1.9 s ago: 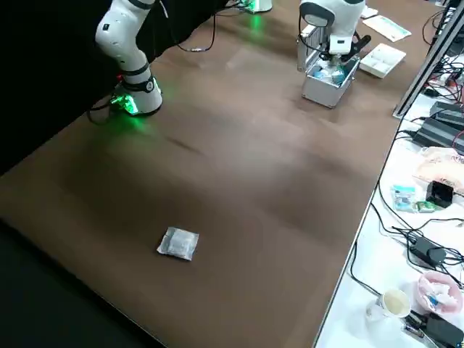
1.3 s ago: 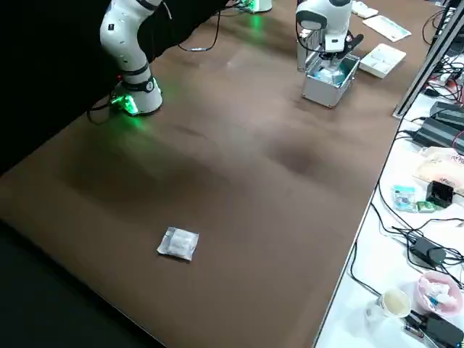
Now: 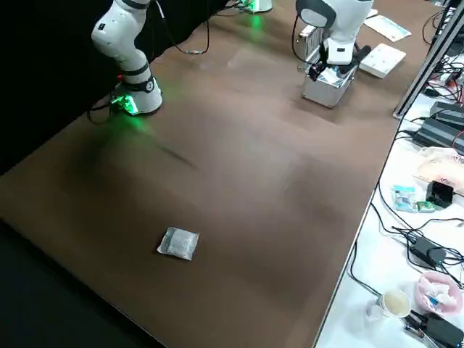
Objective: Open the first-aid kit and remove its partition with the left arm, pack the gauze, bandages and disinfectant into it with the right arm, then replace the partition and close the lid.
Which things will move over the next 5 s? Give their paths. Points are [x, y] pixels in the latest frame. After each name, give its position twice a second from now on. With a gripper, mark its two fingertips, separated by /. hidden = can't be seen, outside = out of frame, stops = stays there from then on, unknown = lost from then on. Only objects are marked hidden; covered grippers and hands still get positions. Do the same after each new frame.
white gauze packet: [178, 243] [178, 243] [178, 243] [178, 243] [177, 243] [176, 244] [188, 230] [221, 196] [255, 161] [286, 125] [315, 88]
left gripper: [311, 81]/[318, 73] [263, 137]/[269, 128] [215, 193]/[221, 182] [176, 238]/[182, 227] [174, 243]/[178, 235] [171, 248]/[174, 243] [183, 237]/[185, 233] [216, 201]/[219, 197] [250, 164]/[253, 161] [281, 127]/[284, 123] [309, 88]/[312, 85]

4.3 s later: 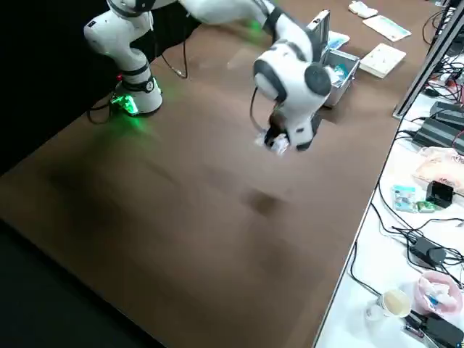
white gauze packet: [273, 142] [301, 105] [330, 69] [334, 66] [334, 69] [334, 72] stops
left gripper: [268, 145]/[270, 141] [296, 106]/[299, 103] [325, 67]/[328, 64] [328, 63]/[331, 60] [327, 64]/[330, 61] [326, 66]/[329, 63] [325, 69]/[330, 63] [323, 68]/[329, 61] [318, 62]/[323, 55] [308, 61]/[313, 54] [294, 66]/[299, 58]
right gripper: outside outside outside outside outside outside outside [385, 41]/[392, 34] [380, 52]/[386, 45] [378, 58]/[383, 51] [379, 58]/[383, 53]

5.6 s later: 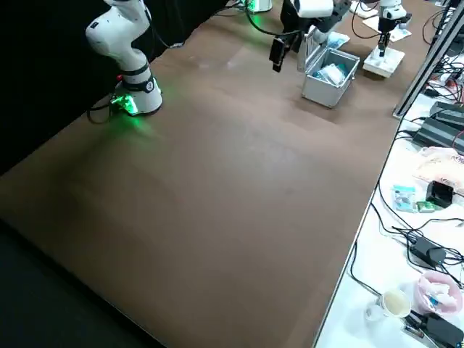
white partition tray: [384, 62] [384, 46] [384, 30] [369, 34] [358, 41] [352, 46] [346, 52] [343, 56] [341, 60] [339, 62] [338, 64]
left gripper: [276, 72]/[282, 64] [266, 62]/[271, 54] [257, 51]/[260, 43] [253, 50]/[256, 42] stops
right gripper: [381, 57]/[383, 55] [381, 41]/[383, 39] [382, 25]/[384, 23] [368, 29]/[370, 27] [357, 36]/[359, 33] [351, 41]/[353, 39] [345, 47]/[347, 45] [341, 51]/[343, 49] [339, 55]/[341, 53] [337, 57]/[339, 55] [336, 58]/[338, 56]

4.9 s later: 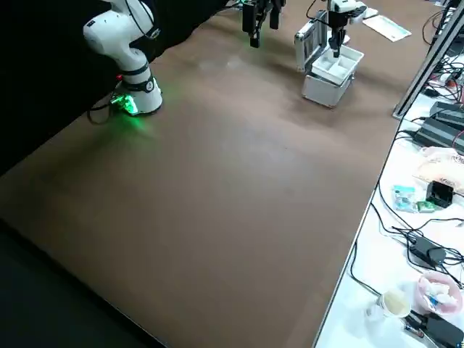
right gripper: [336, 58]/[338, 56] [335, 58]/[337, 56] [335, 59]/[337, 57] [334, 59]/[336, 57] [334, 60]/[336, 58] [338, 56]/[342, 51] [345, 49]/[351, 42] [350, 36]/[357, 28] [351, 13]/[356, 5] [338, 16]/[344, 8] [325, 19]/[331, 11]

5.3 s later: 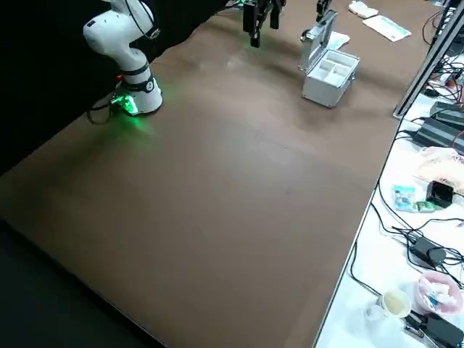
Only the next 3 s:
right gripper: [318, 21]/[324, 13] [337, 18]/[342, 10] [352, 15]/[357, 7] outside outside outside outside

